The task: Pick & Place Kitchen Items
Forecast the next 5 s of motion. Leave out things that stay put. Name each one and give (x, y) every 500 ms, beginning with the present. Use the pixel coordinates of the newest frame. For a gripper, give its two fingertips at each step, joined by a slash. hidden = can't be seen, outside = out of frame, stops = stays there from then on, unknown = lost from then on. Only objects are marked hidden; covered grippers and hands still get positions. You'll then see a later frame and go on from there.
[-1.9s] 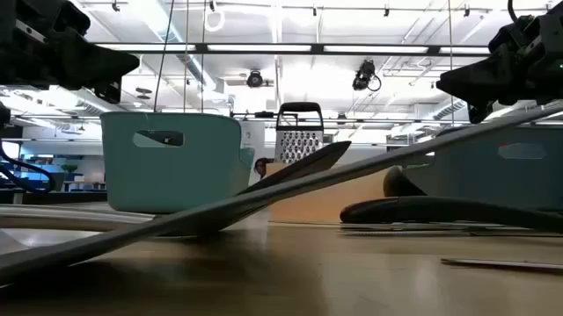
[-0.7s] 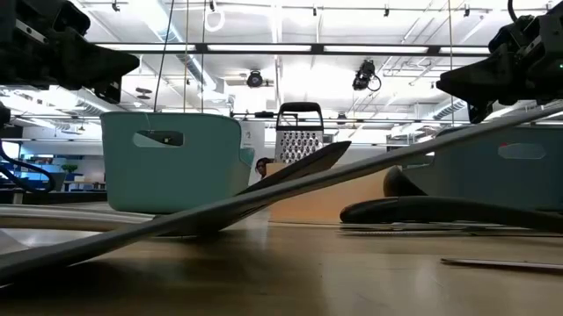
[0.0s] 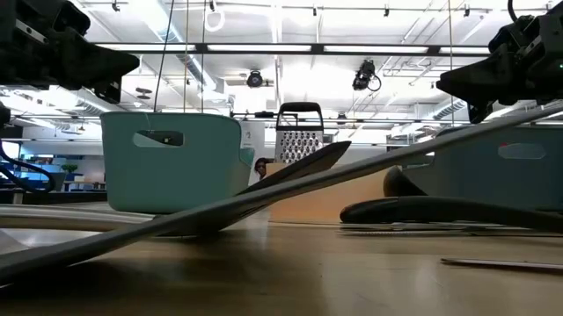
robot's left gripper: (137, 65)/(136, 64) (137, 65)/(136, 64) (137, 65)/(136, 64) (137, 65)/(136, 64) (137, 65)/(136, 64) (137, 65)/(136, 63) (138, 61)/(136, 60) (142, 53)/(141, 53) (140, 37)/(140, 37) (168, 21)/(168, 21) (116, 56)/(114, 54)

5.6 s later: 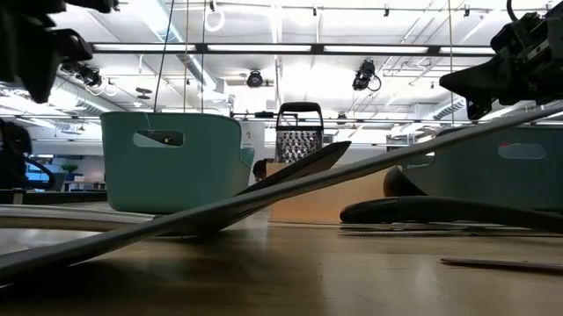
black slotted spatula with metal handle: (176, 211) (176, 211) (176, 211) (176, 211) (179, 195) (196, 117) (179, 59) (111, 29) (110, 11) (164, 9) (224, 13)
robot's left gripper: (38, 103)/outside outside outside outside outside (2, 184)/outside (70, 44)/(50, 34) (110, 21)/(100, 12) (130, 19)/(125, 14) outside (193, 25)/(192, 31)

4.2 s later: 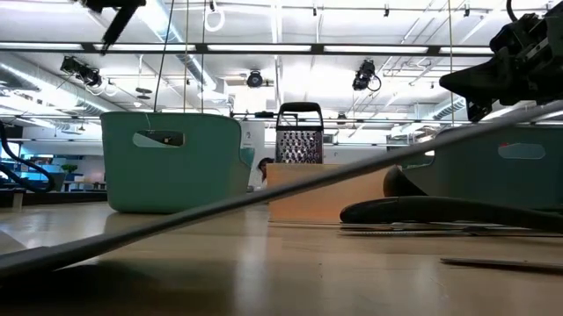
black slotted spatula with metal handle: (128, 7) (188, 11) (223, 35) (216, 75) (205, 88) (188, 101) (177, 123) (170, 142) (156, 150) (161, 152) (165, 154)
green plastic basket: (174, 162) (174, 162) (174, 162) (174, 162) (174, 162) (174, 162) (179, 162) (178, 161) (161, 161) (168, 161) (175, 162)
robot's left gripper: outside outside (193, 41)/(191, 47) (173, 49)/(168, 54) (161, 60)/(155, 64) (157, 67)/(150, 71) (161, 97)/(153, 100) (165, 121)/(157, 123) (147, 127)/(138, 128) (151, 131)/(142, 133) (167, 118)/(150, 122)

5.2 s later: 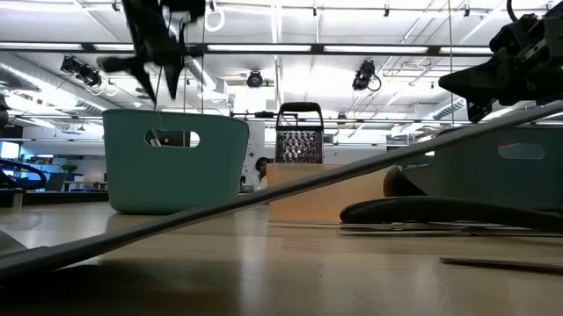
robot's left gripper: (174, 93)/(157, 97) (163, 13)/(151, 13) outside outside outside (155, 27)/(155, 27) (159, 40)/(159, 40) stops
robot's right gripper: (441, 81)/(439, 83) (441, 81)/(439, 83) (441, 80)/(439, 82) (441, 80)/(439, 82) (441, 80)/(439, 82) (441, 80)/(439, 82) (444, 48)/(442, 51) (429, 1)/(428, 3) (445, 4)/(439, 12) outside outside

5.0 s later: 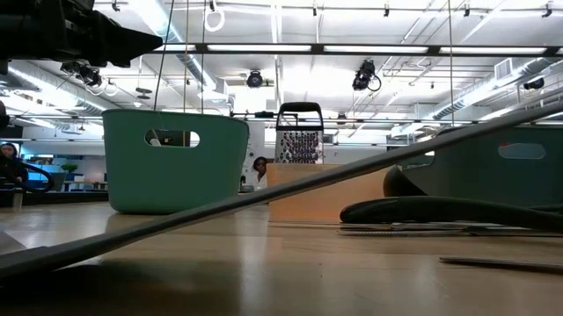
knife with cream handle: (519, 265) (519, 265) (519, 265) (520, 267) (521, 267) hidden hidden hidden hidden hidden (415, 23)
utensil with curved black handle: (453, 212) (453, 212) (455, 212) (464, 212) stops
robot's left gripper: (162, 42)/(161, 42) (162, 42)/(161, 42) (162, 42)/(161, 42) (162, 42)/(161, 42) (162, 42)/(161, 42) (162, 42)/(161, 42) (162, 42)/(161, 42) (162, 43)/(161, 42) (162, 45)/(161, 45) (164, 50)/(164, 50) (165, 53)/(164, 53)
robot's right gripper: outside outside outside outside outside outside outside/(538, 62) outside outside outside (428, 20)/(426, 26)

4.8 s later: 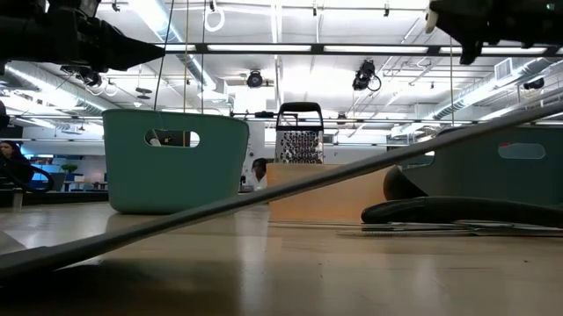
knife with cream handle: (432, 18) (391, 30) (351, 61) (326, 113) (324, 149) (330, 163) hidden hidden hidden hidden hidden
robot's right gripper: (429, 9)/(426, 16) (407, 31)/(407, 36) (354, 65)/(355, 68) (335, 131)/(339, 135) (341, 152)/(346, 156) (343, 181)/(348, 183) (347, 190)/(353, 192) (348, 196)/(354, 197) (338, 205)/(344, 206) (336, 213)/(347, 213) (321, 181)/(332, 182)

